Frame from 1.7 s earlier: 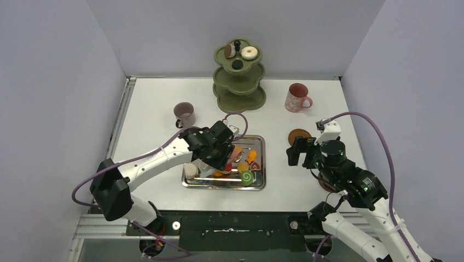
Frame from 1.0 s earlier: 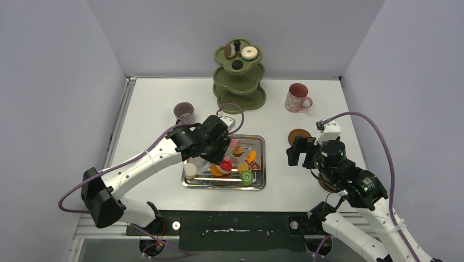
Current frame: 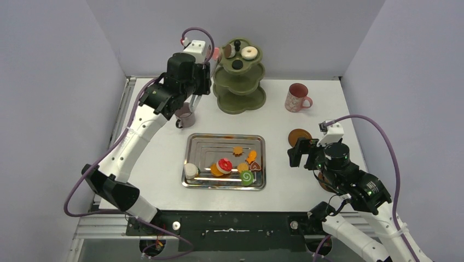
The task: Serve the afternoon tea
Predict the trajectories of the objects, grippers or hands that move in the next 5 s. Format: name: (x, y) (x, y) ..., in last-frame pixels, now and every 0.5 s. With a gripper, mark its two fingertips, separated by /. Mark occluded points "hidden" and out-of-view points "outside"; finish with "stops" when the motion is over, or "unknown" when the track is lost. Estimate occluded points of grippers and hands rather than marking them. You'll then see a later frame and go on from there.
metal serving tongs: (204, 80) (208, 75) (211, 71) (209, 73) (207, 75) (197, 96) (197, 128) (208, 153) (216, 157) stops
robot's left gripper: (203, 81)/(210, 82) (208, 71)/(216, 72) (209, 71)/(216, 72) (210, 70)/(219, 72) (208, 73)/(216, 74) (196, 92)/(205, 93) (195, 135)/(202, 137) (208, 155)/(215, 159) (216, 156)/(223, 160) (218, 160)/(225, 163) (221, 162)/(227, 165)

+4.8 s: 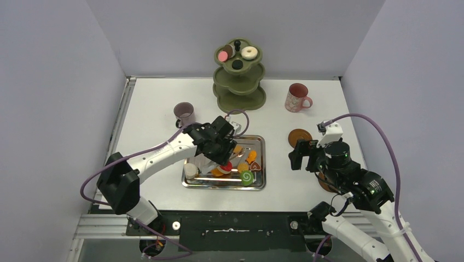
metal serving tongs: (221, 159) (218, 151) (214, 142) (210, 114) (210, 92) (214, 91) (214, 91) (208, 99) (203, 114) (203, 134) (204, 152)
small orange flower cookie: (237, 149) (232, 137) (227, 125) (220, 94) (218, 72) (223, 74) stops
robot's left gripper: (220, 161)/(227, 165) (222, 160)/(227, 163) (214, 145)/(220, 147) (203, 110)/(210, 111) (209, 93)/(216, 93) (215, 92)/(221, 93) (214, 90)/(222, 91) (209, 99)/(217, 100) (201, 114)/(208, 115) (201, 142)/(208, 145) (203, 155)/(210, 159)

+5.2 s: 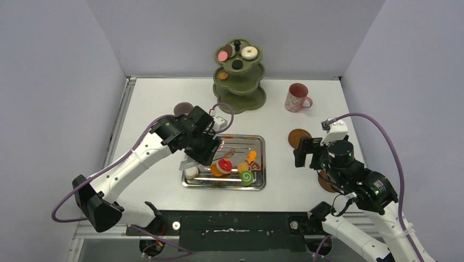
metal serving tongs: (205, 156) (207, 160) (210, 163) (209, 166) (209, 168) (210, 161) (214, 144) (223, 124) (231, 105) (238, 95) (243, 92)
red iced donut: (225, 166) (225, 166) (225, 166) (225, 166) (225, 165) (226, 154) (231, 130) (237, 109) (243, 87) (248, 76) (252, 72)
robot's left gripper: (203, 159)/(211, 164) (204, 162)/(212, 168) (204, 164)/(213, 171) (203, 168)/(211, 175) (204, 170)/(211, 175) (205, 166)/(212, 171) (211, 141)/(219, 145) (221, 117)/(229, 119) (228, 100)/(236, 102) (235, 98)/(243, 99) (241, 93)/(248, 95)

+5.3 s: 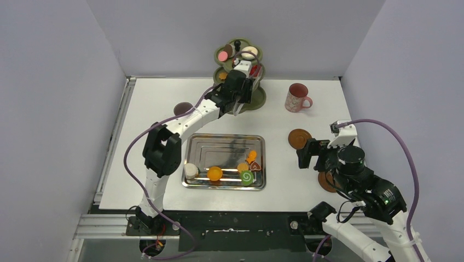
metal serving tongs: (245, 91) (244, 91) (238, 98) (227, 116) (217, 136) (207, 157) (198, 174) stops
robot's left gripper: (243, 92)/(251, 93) (240, 93)/(250, 95) (236, 98)/(245, 100) (225, 117)/(233, 119) (204, 138)/(212, 141) (195, 161)/(203, 166) (193, 175)/(202, 180) (195, 177)/(204, 183) (195, 175)/(205, 182) (195, 177)/(205, 183) (197, 179)/(205, 184)

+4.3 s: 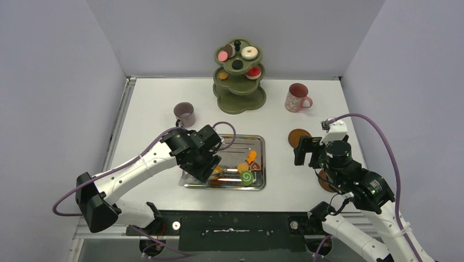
metal serving tongs: (201, 175) (201, 174) (201, 174) (207, 155) (215, 117) (223, 97) (224, 96) (225, 96) (225, 97) (219, 102) (201, 124)
round orange biscuit: (215, 172) (215, 170) (216, 168) (221, 142) (226, 100) (233, 82) stops
robot's left gripper: (195, 175)/(205, 182) (197, 179)/(205, 184) (197, 178)/(204, 182) (205, 156)/(212, 159) (212, 114)/(219, 116) (221, 98)/(228, 100) (221, 96)/(228, 98) (222, 96)/(230, 99) (221, 95)/(230, 98) (215, 102)/(225, 105) (197, 124)/(207, 126)

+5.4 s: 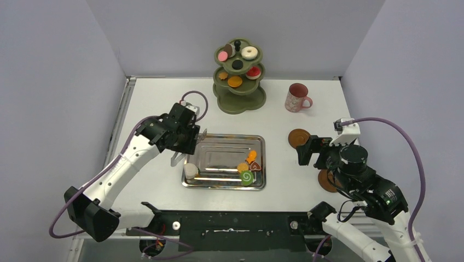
metal serving tongs: (188, 146) (185, 160) (183, 171) (185, 175) (186, 177) (189, 175) (200, 164) (210, 141) (212, 120) (214, 111) (215, 105)
white round pastry: (191, 171) (192, 171) (193, 171) (194, 172) (195, 172) (200, 169) (213, 153) (221, 128) (219, 107) (220, 99) (221, 93)
robot's left gripper: (183, 149)/(193, 151) (175, 166)/(184, 168) (178, 174)/(187, 177) (178, 176)/(188, 180) (179, 178)/(189, 182) (184, 178)/(192, 181) (198, 164)/(205, 167) (207, 142)/(214, 143) (210, 120)/(216, 120) (212, 110)/(218, 110) (215, 103)/(221, 103)

